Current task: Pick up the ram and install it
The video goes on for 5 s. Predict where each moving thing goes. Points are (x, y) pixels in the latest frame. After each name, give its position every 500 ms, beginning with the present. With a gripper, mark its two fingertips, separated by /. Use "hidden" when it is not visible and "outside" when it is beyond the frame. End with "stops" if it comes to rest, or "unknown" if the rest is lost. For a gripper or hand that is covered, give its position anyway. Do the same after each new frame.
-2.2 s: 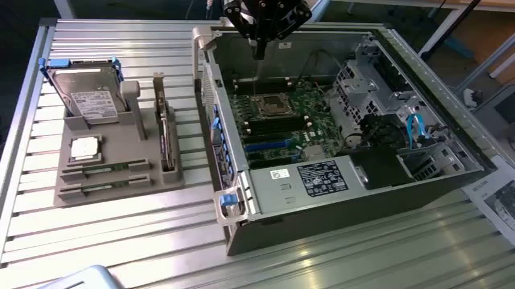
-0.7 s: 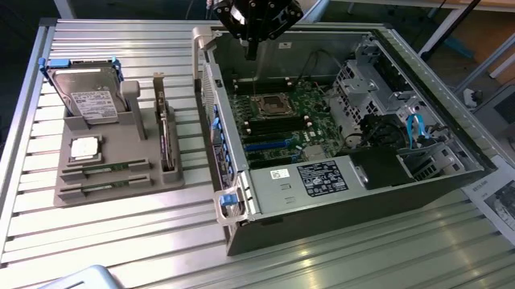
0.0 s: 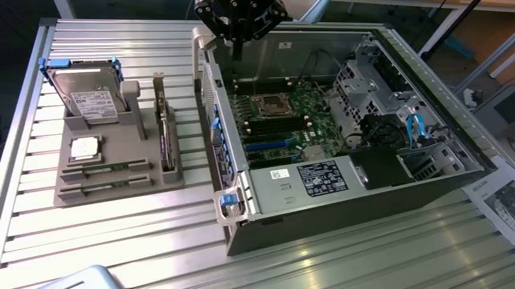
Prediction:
black robot gripper: (234, 60)/(240, 60) (221, 61)/(226, 61) (208, 61)/(213, 61) (196, 61)/(201, 61) (183, 62)/(189, 62) (173, 62)/(179, 62) (161, 63)/(166, 63) (146, 63)/(152, 63) (134, 64)/(140, 64) (118, 65)/(123, 65) (102, 65)/(108, 65)

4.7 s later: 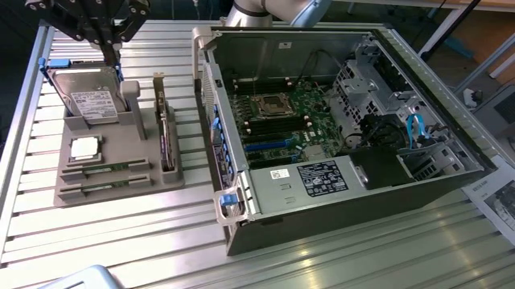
black robot gripper: (109, 65)/(115, 65) (96, 65)/(102, 65) (80, 66)/(86, 66) (80, 68)/(86, 68) (79, 72)/(86, 72) (79, 79)/(85, 79) (78, 83)/(85, 83) (78, 87)/(84, 87) (78, 90)/(84, 90) stops

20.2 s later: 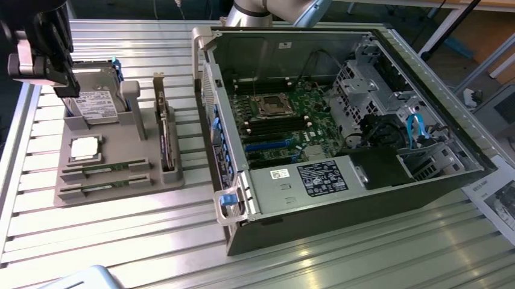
black robot gripper: (70, 96)/(72, 91) (71, 100)/(73, 94) (73, 105)/(75, 99) (76, 110)/(77, 105) (79, 116)/(80, 110) (82, 122)/(83, 117) (85, 128)/(86, 123) (88, 134)/(89, 128) (90, 139)/(91, 133) (93, 143)/(93, 138) (95, 146)/(95, 141)

